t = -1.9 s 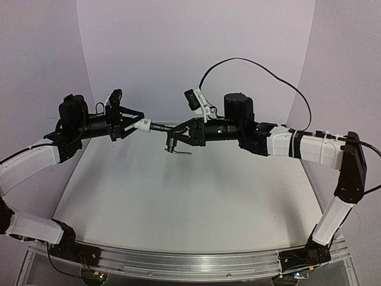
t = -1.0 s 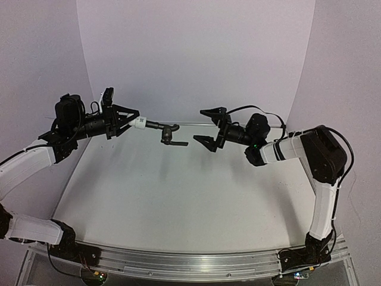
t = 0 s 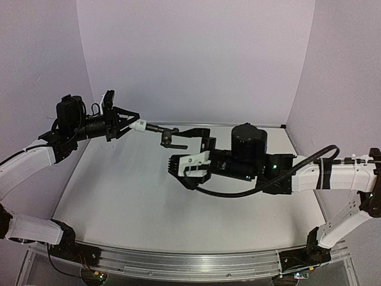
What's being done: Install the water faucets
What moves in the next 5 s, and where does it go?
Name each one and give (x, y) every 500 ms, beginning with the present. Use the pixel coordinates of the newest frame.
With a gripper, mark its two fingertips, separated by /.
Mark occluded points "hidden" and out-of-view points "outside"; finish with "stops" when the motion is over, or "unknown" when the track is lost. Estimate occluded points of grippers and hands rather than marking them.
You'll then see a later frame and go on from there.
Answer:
dark metal lever faucet: (166, 134) (166, 134) (165, 133) (165, 133) (162, 133) (161, 135) (160, 138) (160, 139) (160, 139) (160, 141) (157, 144)
right gripper: (172, 133)/(170, 166) (163, 126)/(163, 143) (162, 125)/(160, 139) (161, 125)/(158, 135) (160, 123)/(159, 130) (166, 122)/(165, 132) (189, 118)/(186, 136) (181, 127)/(168, 160) (161, 129)/(150, 161) (157, 130)/(151, 152) (150, 139)/(147, 145)

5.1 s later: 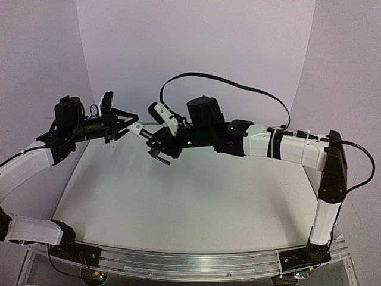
dark metal lever faucet: (157, 145) (162, 133) (162, 130) (162, 130) (162, 130) (162, 130) (163, 130) (161, 128) (162, 131) (161, 133) (161, 137)
white plastic elbow fitting: (136, 128) (137, 123) (135, 120) (135, 120) (135, 120) (136, 121) (136, 120) (134, 121) (137, 125) stops
right gripper: (149, 140)/(146, 144) (154, 124)/(153, 131) (177, 111)/(173, 127) (199, 101)/(198, 117) (186, 105)/(187, 116) (162, 124)/(164, 147) (157, 121)/(155, 141) (157, 123)/(155, 136) (160, 122)/(159, 128) (159, 123)/(159, 127) (175, 118)/(178, 130)

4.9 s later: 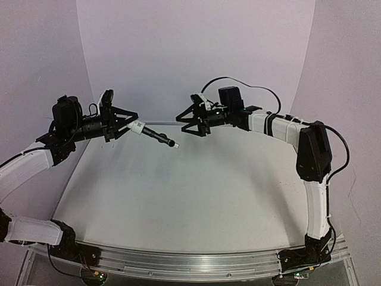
right gripper: (176, 119)/(181, 129) (173, 112)/(162, 134) (166, 120)/(153, 141) (158, 128)/(151, 140) (152, 132)/(151, 137) (163, 123)/(164, 133) (168, 121)/(167, 139) (157, 134)/(149, 167) (152, 137)/(141, 179) (152, 131)/(146, 153) (152, 132)/(148, 146)

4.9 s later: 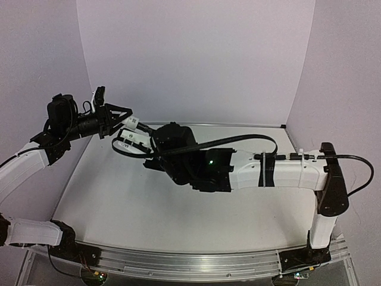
right gripper: (151, 135)/(146, 150) (156, 118)/(155, 123) (157, 118)/(158, 122) (169, 125)/(176, 133) (168, 120)/(161, 136) (161, 125)/(150, 140) (155, 134)/(153, 141) (161, 125)/(164, 132) (168, 120)/(170, 134) (155, 139)/(140, 171) (154, 137)/(142, 170)

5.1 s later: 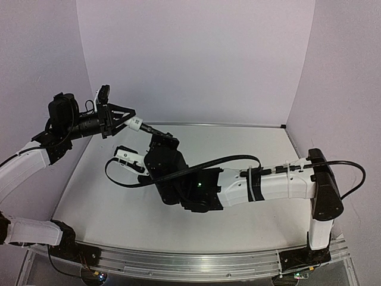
dark metal lever faucet: (156, 140) (154, 136) (155, 134) (159, 129) (161, 135) (161, 136) (160, 136) (160, 136) (158, 141) (158, 132) (156, 137)
right gripper: (153, 136)/(143, 167) (151, 140)/(147, 153) (155, 130)/(152, 137) (164, 114)/(165, 119) (168, 122)/(171, 128) (176, 114)/(169, 128) (172, 114)/(156, 133) (160, 126)/(151, 141) (152, 138)/(149, 142) (152, 125)/(152, 132) (176, 111)/(166, 129)

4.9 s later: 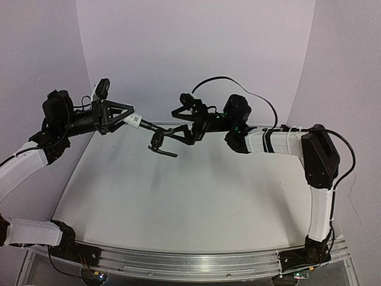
dark metal lever faucet: (157, 136) (156, 139) (156, 138) (155, 137) (156, 136) (160, 133) (163, 133) (164, 136) (219, 138) (264, 144) (268, 152)
white plastic elbow fitting: (133, 120) (133, 124) (133, 124) (132, 124) (132, 125) (136, 123) (139, 123) (145, 123) hidden hidden hidden
left gripper: (134, 109)/(127, 122) (135, 113)/(127, 126) (134, 113)/(126, 125) (134, 113)/(126, 125) (133, 114)/(126, 126) (136, 113)/(131, 126) (137, 111)/(134, 127) (133, 110)/(125, 133) (130, 115)/(119, 135) (130, 118)/(117, 135) (132, 119)/(119, 135)
right gripper: (171, 113)/(164, 133) (188, 108)/(171, 119) (167, 121)/(156, 140) (153, 130)/(147, 151) (154, 132)/(150, 145) (159, 127)/(155, 137) (161, 126)/(159, 132) (161, 130)/(160, 135) (214, 134)/(216, 137) (260, 142)/(263, 143) (263, 140)/(269, 141)

